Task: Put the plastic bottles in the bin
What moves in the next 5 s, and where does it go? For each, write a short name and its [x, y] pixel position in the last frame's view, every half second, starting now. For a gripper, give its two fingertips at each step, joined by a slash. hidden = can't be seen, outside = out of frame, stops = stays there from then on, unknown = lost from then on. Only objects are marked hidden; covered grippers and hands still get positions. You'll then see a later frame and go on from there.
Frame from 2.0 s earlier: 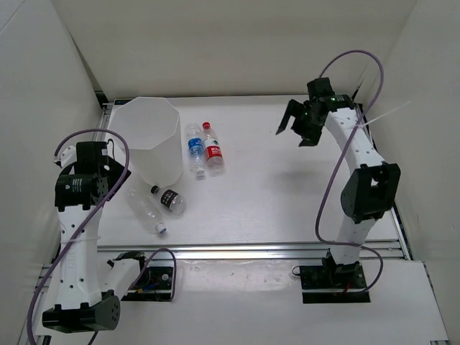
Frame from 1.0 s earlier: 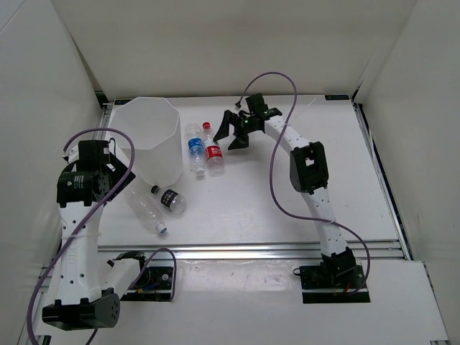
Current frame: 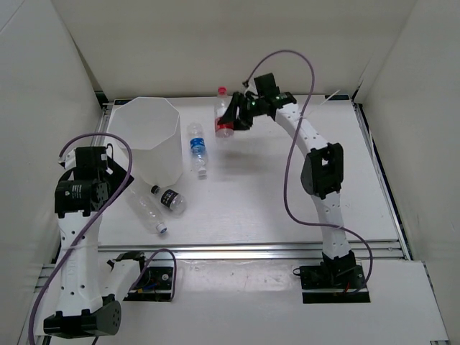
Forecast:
red-label plastic bottle: [224, 115] [173, 58] [145, 103] [140, 144] [145, 144] [154, 143] [160, 145] [160, 145] hidden hidden [146, 149]
clear unlabelled plastic bottle: [146, 210] [146, 210] [146, 210] [146, 210] [146, 210] [127, 190] [92, 142] [103, 96] hidden hidden [153, 142]
robot's left gripper: [104, 203]/[125, 182] [104, 197]/[127, 177] [112, 195]/[136, 177] [124, 222]/[144, 202] [134, 227]/[149, 207] [139, 229]/[150, 214] [102, 171]/[112, 152] [121, 121]/[134, 106] [129, 116]/[151, 98] [153, 186]/[171, 172] [165, 214]/[180, 198]
robot's right gripper: [218, 123]/[226, 129] [166, 77]/[171, 79] [144, 115]/[158, 115] [203, 61]/[219, 64] [211, 84]/[227, 88] [225, 84]/[238, 88] [227, 91]/[239, 96] [233, 91]/[244, 96] [241, 91]/[252, 98] [242, 95]/[253, 102] [243, 98]/[253, 106]

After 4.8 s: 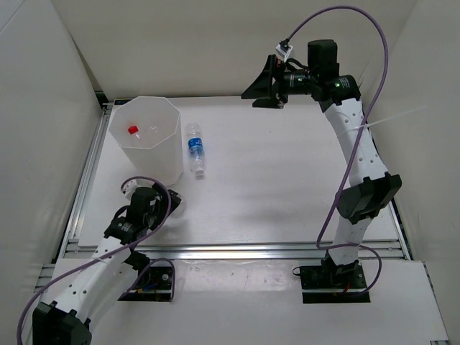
small black-label plastic bottle: [170, 199] hidden hidden hidden hidden [154, 199] [154, 199] [154, 199] [148, 191] [121, 128] [152, 126]
robot's left gripper: [163, 214]/[179, 199] [164, 218]/[178, 201] [163, 202]/[177, 184] [160, 198]/[172, 179] [150, 211]/[155, 189] [148, 217]/[150, 195] [150, 213]/[152, 191] [153, 208]/[156, 188] [149, 199]/[150, 185] [109, 126]/[115, 112] [138, 120]/[150, 102]
robot's right gripper: [242, 96]/[252, 104] [249, 98]/[259, 107] [251, 99]/[261, 108] [251, 100]/[261, 109] [251, 100]/[261, 109] [251, 100]/[261, 109] [251, 103]/[262, 112] [254, 103]/[265, 112] [254, 103]/[265, 112] [254, 107]/[265, 117] [252, 108]/[263, 119]

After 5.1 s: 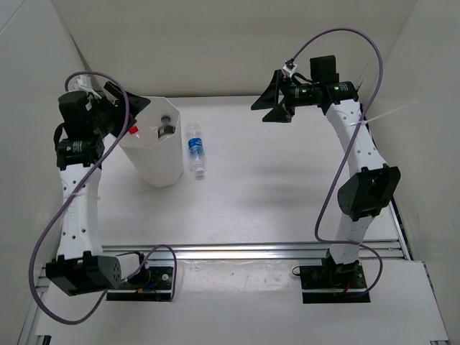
blue-label plastic bottle: [195, 149] [195, 149] [195, 149] [198, 149] [202, 149] [204, 137] [177, 89] [168, 72] [152, 123] [156, 142] [158, 144]
robot's left gripper: [135, 118]/[148, 100] [107, 149]/[123, 128] [100, 189]/[119, 166] [104, 193]/[122, 169] [105, 193]/[120, 168] [107, 199]/[122, 174] [111, 200]/[127, 177] [117, 202]/[137, 183] [117, 201]/[136, 181] [116, 208]/[130, 184] [114, 204]/[128, 181]
robot's right gripper: [251, 108]/[262, 120] [215, 138]/[227, 149] [202, 149]/[214, 159] [196, 142]/[208, 153] [189, 151]/[196, 159] [210, 140]/[215, 147] [180, 80]/[183, 85] [163, 79]/[170, 80] [158, 108]/[176, 108] [249, 105]/[266, 117] [251, 117]/[265, 131]

